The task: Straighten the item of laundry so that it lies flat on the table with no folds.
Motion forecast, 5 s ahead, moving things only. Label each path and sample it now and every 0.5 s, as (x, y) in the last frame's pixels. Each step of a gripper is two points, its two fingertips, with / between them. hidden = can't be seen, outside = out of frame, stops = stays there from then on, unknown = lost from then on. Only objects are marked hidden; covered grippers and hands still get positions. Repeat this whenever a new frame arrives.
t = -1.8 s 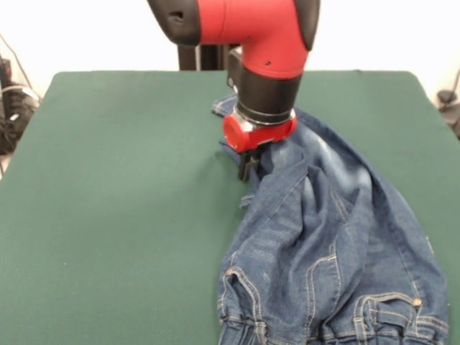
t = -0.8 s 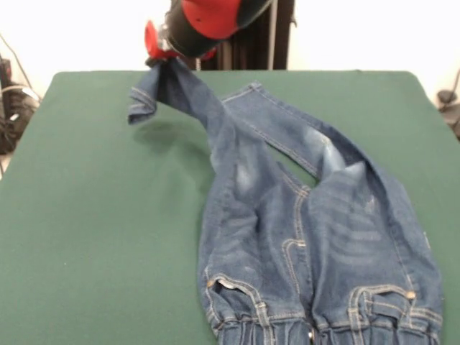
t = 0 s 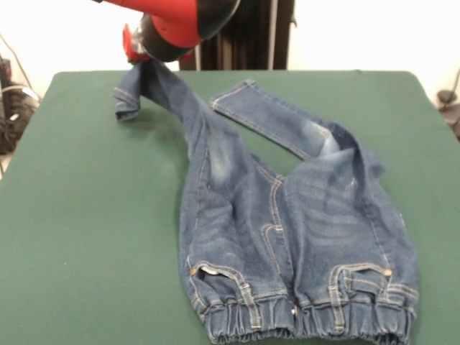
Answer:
blue denim jeans: (285, 211) (273, 195) (260, 179) (254, 175) (254, 175) (254, 175) (254, 175) (256, 187) stops
gripper: (137, 62)/(137, 62) (147, 44)/(147, 44) outside outside outside outside outside outside outside (119, 18)/(85, 12) (111, 71)/(75, 67)

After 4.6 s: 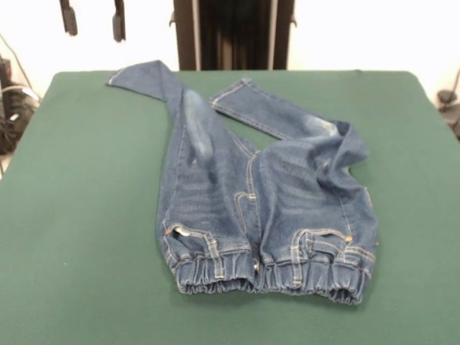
gripper: (116, 40)/(81, 35) (113, 76)/(77, 73) (152, 89)/(116, 91) (186, 101)/(150, 106) (212, 134)/(178, 140) (241, 158)/(211, 166) (262, 175)/(231, 183) (269, 179)/(236, 186) (268, 195)/(239, 202) (269, 212)/(243, 219) (256, 225)/(245, 227)

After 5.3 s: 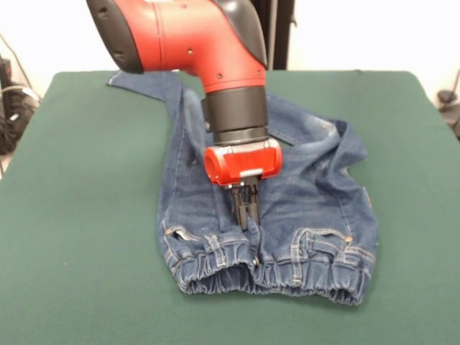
blue denim jeans: (256, 187) (249, 188) (236, 192) (230, 198) (228, 203) (214, 215) (206, 221) stops
gripper: (251, 227)/(251, 227) (247, 220)/(247, 221) (219, 194)/(218, 194) (233, 188)/(232, 188) (231, 196)/(231, 196) (204, 198)/(194, 197) (214, 200)/(174, 195) (207, 199)/(166, 195) (181, 130)/(147, 130) (200, 62)/(170, 63) (220, 56)/(192, 59)

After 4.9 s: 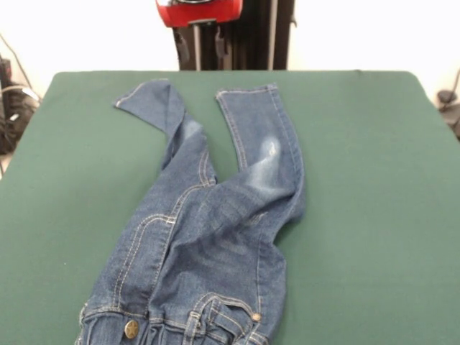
gripper: (219, 56)/(190, 59) (230, 57)/(204, 61) (249, 62)/(225, 67) (259, 77)/(237, 83) (264, 99)/(243, 105) (261, 101)/(242, 107) (258, 103)/(241, 108) (242, 108)/(242, 108) stops

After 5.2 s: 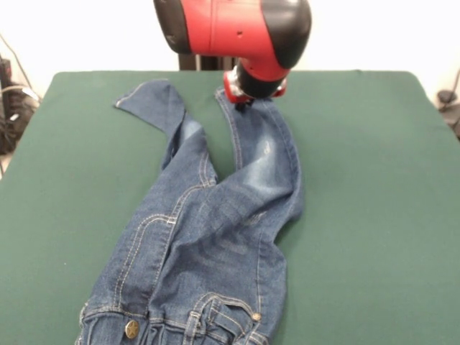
blue denim jeans: (204, 221) (203, 221) (203, 221) (203, 219) (204, 213) (207, 205) (208, 197) stops
gripper: (243, 107)/(243, 107) (244, 105)/(244, 105) (248, 103)/(248, 103) (255, 98)/(255, 98) (269, 90)/(269, 90) (285, 75)/(285, 75) (304, 63)/(286, 64) (303, 62)/(284, 64) (291, 35)/(270, 36) (256, 23)/(233, 23) (229, 34)/(206, 33)

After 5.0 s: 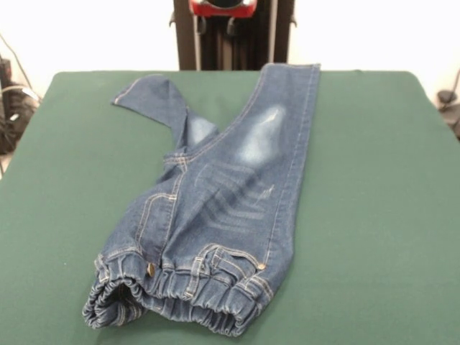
gripper: (229, 34)/(206, 33) (216, 37)/(194, 37) (209, 43)/(186, 43) (193, 53)/(170, 53) (179, 75)/(156, 75) (175, 91)/(152, 92) (176, 92)/(153, 94) (166, 85)/(144, 87) (152, 86)/(129, 87) (141, 90)/(117, 91) (142, 97)/(119, 98)

